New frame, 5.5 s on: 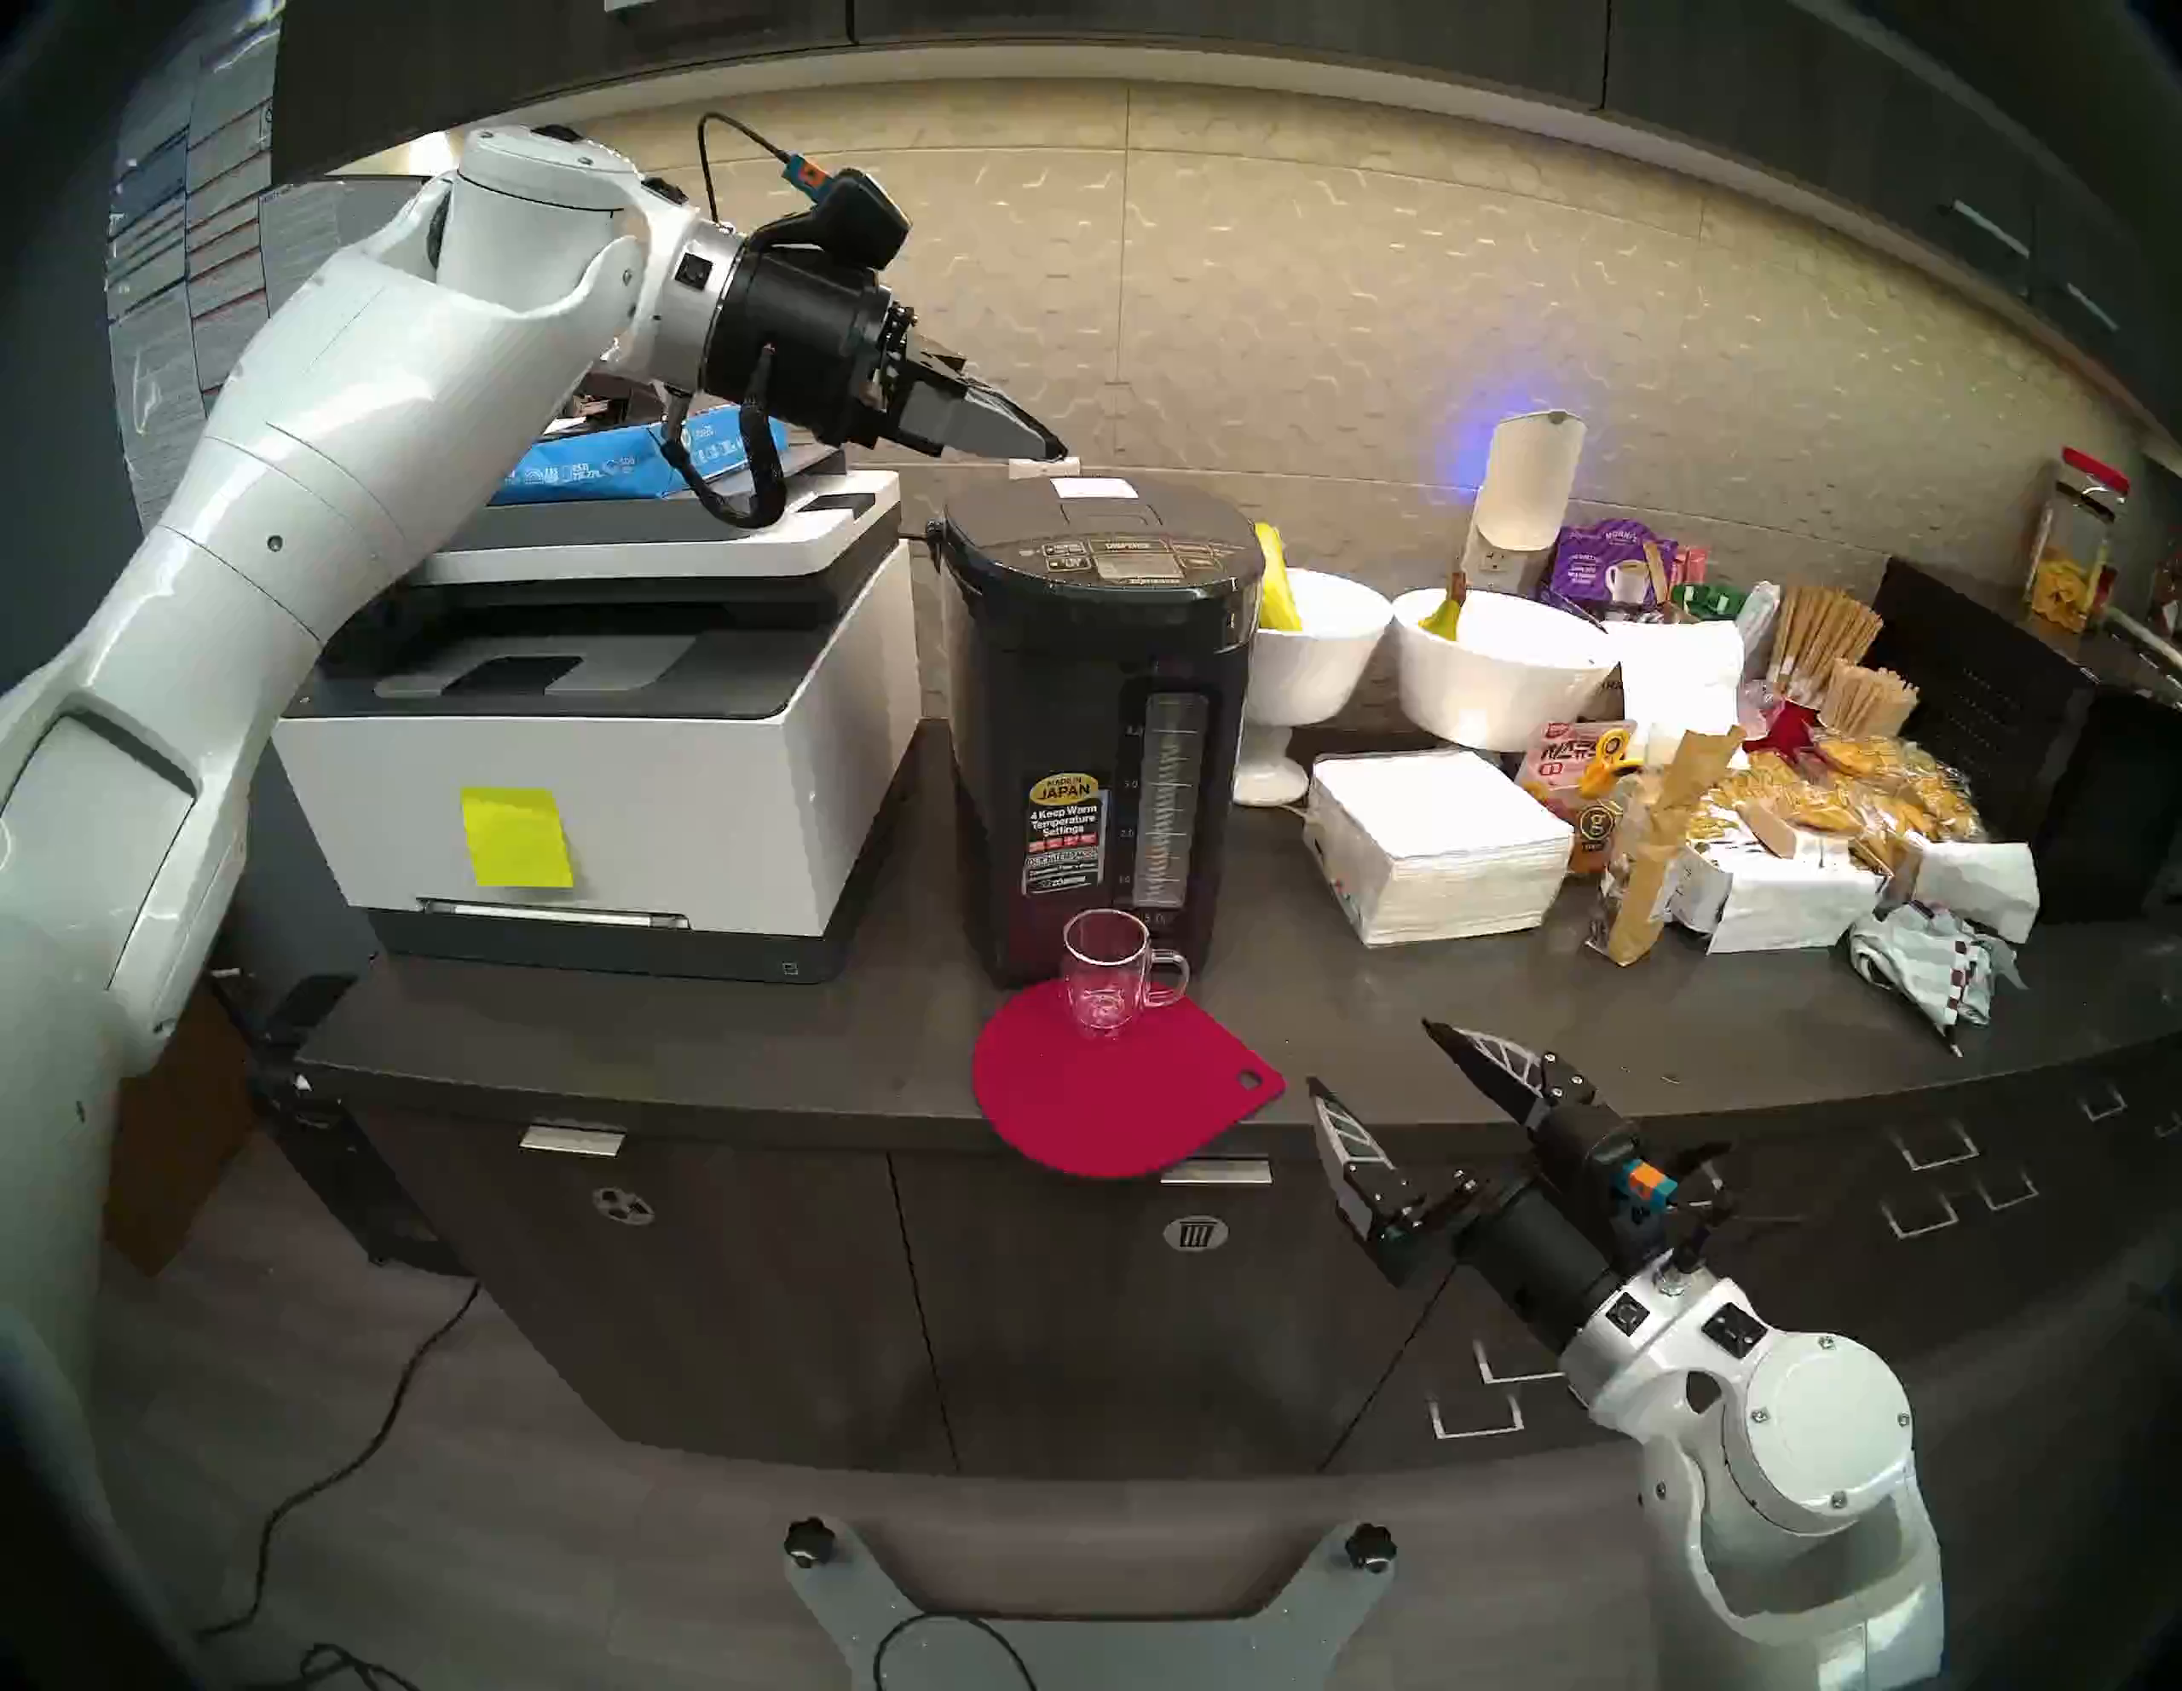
robot's left gripper: (1055, 437)/(1056, 439) (1076, 421)/(1077, 423) (1112, 428)/(1113, 430) (1126, 454)/(1127, 456) (1120, 473)/(1121, 475) (1116, 484)/(1117, 486) (1116, 473)/(1116, 475) (1123, 476)/(1123, 478) (1150, 490)/(1150, 492) (1116, 438)/(1122, 495) (1077, 464)/(1077, 467)

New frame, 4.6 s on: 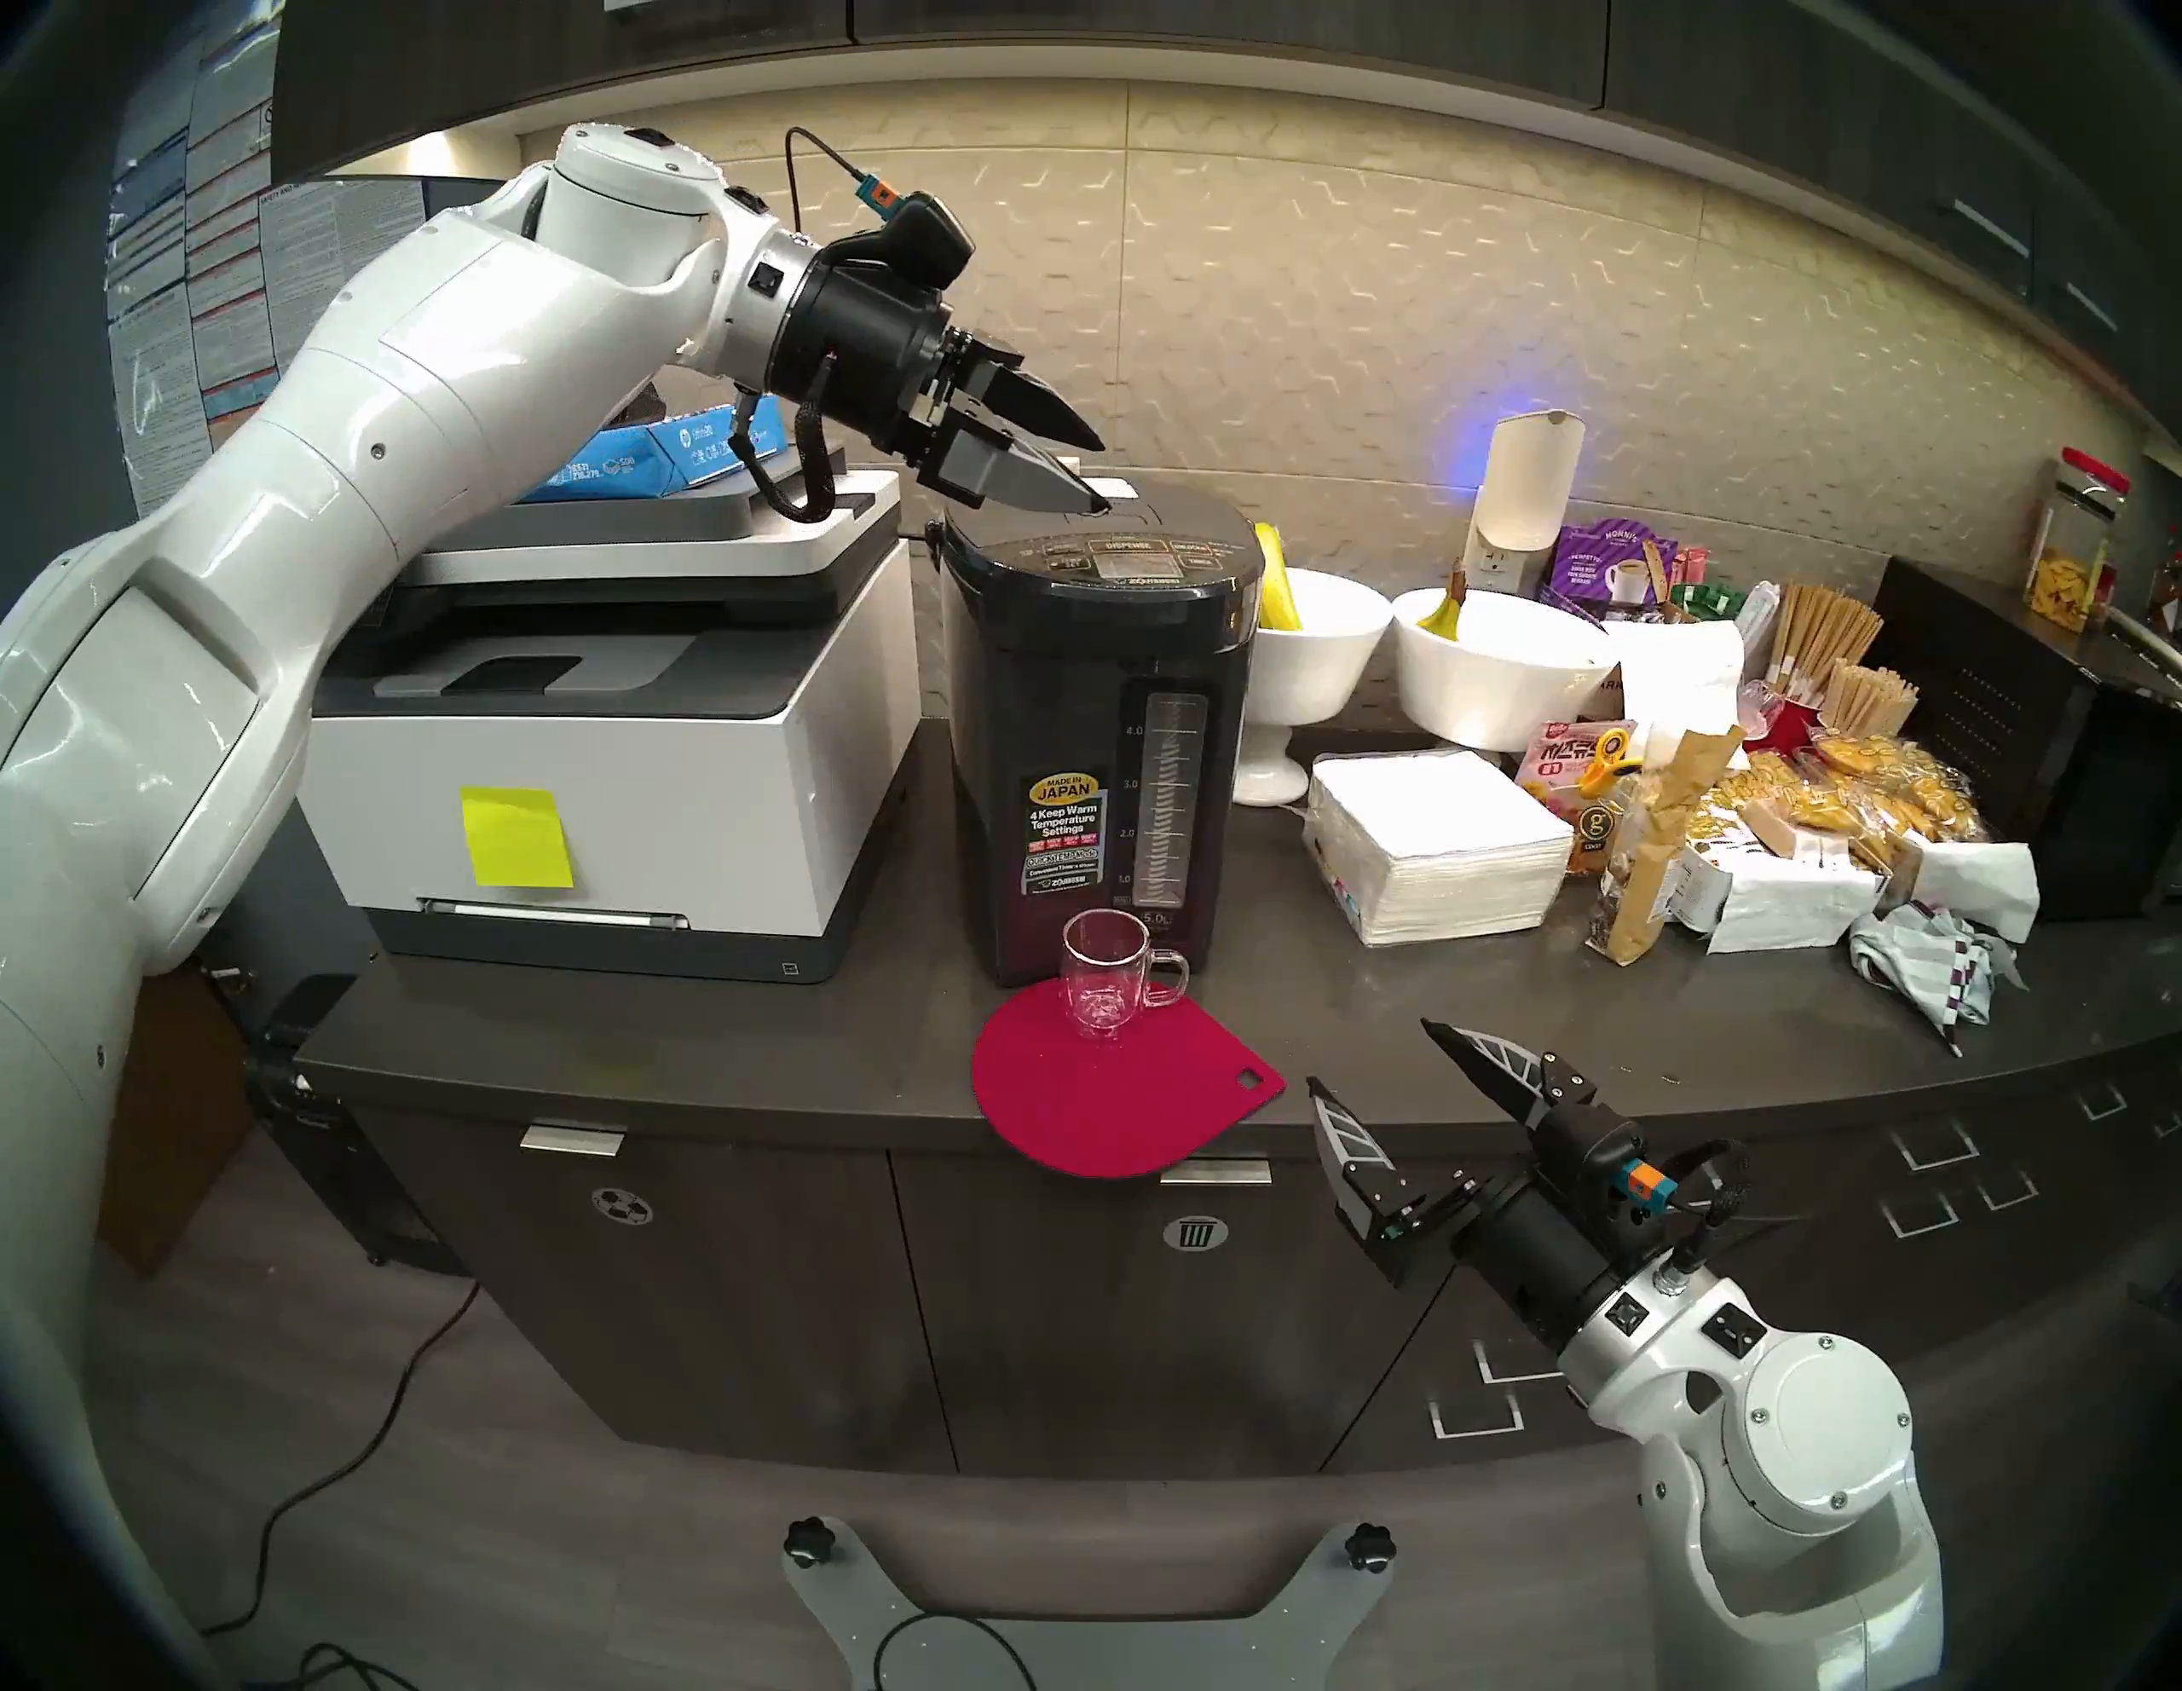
robot's left gripper: (1100, 435)/(1106, 493) (1079, 468)/(1079, 470) (1107, 468)/(1107, 470) (1124, 468)/(1124, 471) (1152, 471)/(1153, 472) (1142, 496)/(1142, 498) (1168, 514)/(1168, 516) (1199, 514)/(1199, 517) (1204, 528)/(1204, 530) (1197, 532)/(1197, 534) (1190, 539)/(1190, 541)

